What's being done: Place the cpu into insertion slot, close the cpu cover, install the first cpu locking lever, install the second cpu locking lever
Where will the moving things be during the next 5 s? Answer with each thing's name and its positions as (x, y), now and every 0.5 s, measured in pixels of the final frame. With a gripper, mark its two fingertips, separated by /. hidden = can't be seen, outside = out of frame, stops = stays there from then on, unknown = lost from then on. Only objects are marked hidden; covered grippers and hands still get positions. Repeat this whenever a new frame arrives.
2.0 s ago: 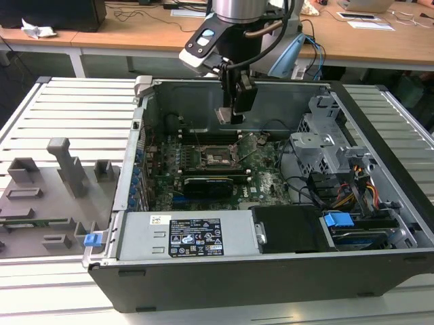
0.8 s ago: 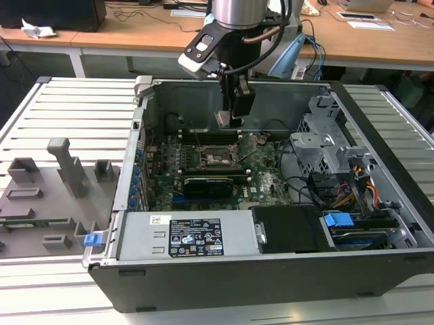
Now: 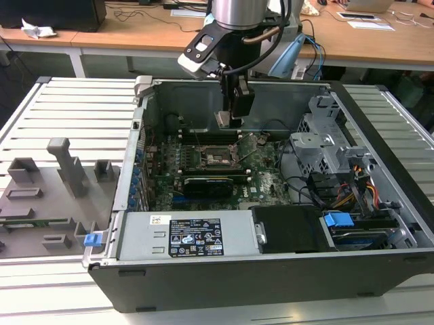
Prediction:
square silver cpu: (225, 119) (225, 120) (225, 121) (225, 123) (226, 125) (226, 127) (226, 128) (226, 131) (224, 137) (223, 140) (223, 141)
gripper: (234, 128)/(229, 113) (234, 128)/(229, 114) (234, 129)/(229, 115) (233, 131)/(228, 117) (232, 134)/(228, 120) (231, 136)/(228, 122) (233, 137)/(230, 123) (233, 139)/(230, 124) (230, 147)/(228, 133) (229, 150)/(227, 135) (229, 150)/(227, 136)

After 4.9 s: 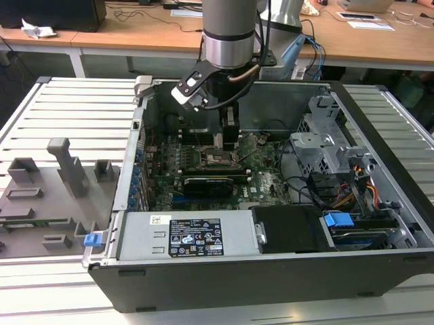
square silver cpu: (223, 141) (223, 142) (222, 143) (221, 144) (221, 146) (221, 148) (221, 149) (220, 151) stops
gripper: (229, 150)/(227, 136) (229, 151)/(227, 137) (228, 152)/(227, 137) (226, 153)/(225, 138) (225, 157)/(223, 142) (225, 158)/(223, 144) (225, 159)/(222, 145) (225, 160)/(222, 146) stops

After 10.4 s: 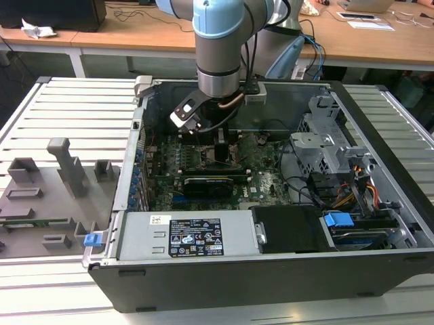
gripper: (221, 165)/(220, 148) (221, 164)/(220, 147) (221, 163)/(220, 146) (222, 161)/(220, 144) (222, 158)/(220, 141) (222, 155)/(221, 147) stops

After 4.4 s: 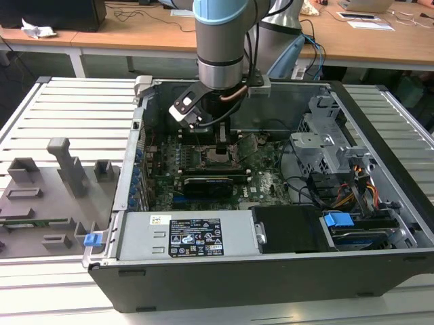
gripper: (222, 154)/(222, 154) (222, 153)/(222, 153) (222, 151)/(222, 151) (222, 149)/(222, 149) (222, 149)/(222, 149) (223, 146)/(222, 146) (227, 146)/(227, 145) (228, 143)/(228, 143) (231, 143)/(231, 143) (234, 143)/(234, 143) (236, 143)/(236, 143)

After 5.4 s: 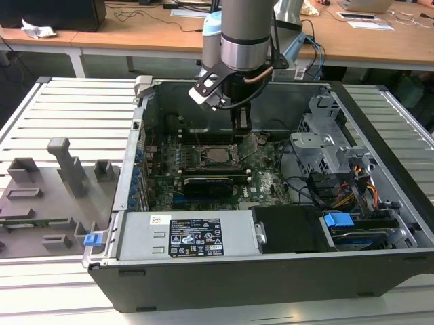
gripper: (238, 143)/(238, 143) (240, 143)/(239, 143) (240, 143)/(240, 143) (244, 143)/(244, 143) (251, 142)/(251, 142) (252, 140)/(252, 140) (261, 140)/(261, 139) (265, 140)/(265, 139) (266, 143)/(266, 142) (265, 144)/(265, 144) (262, 144)/(262, 144)

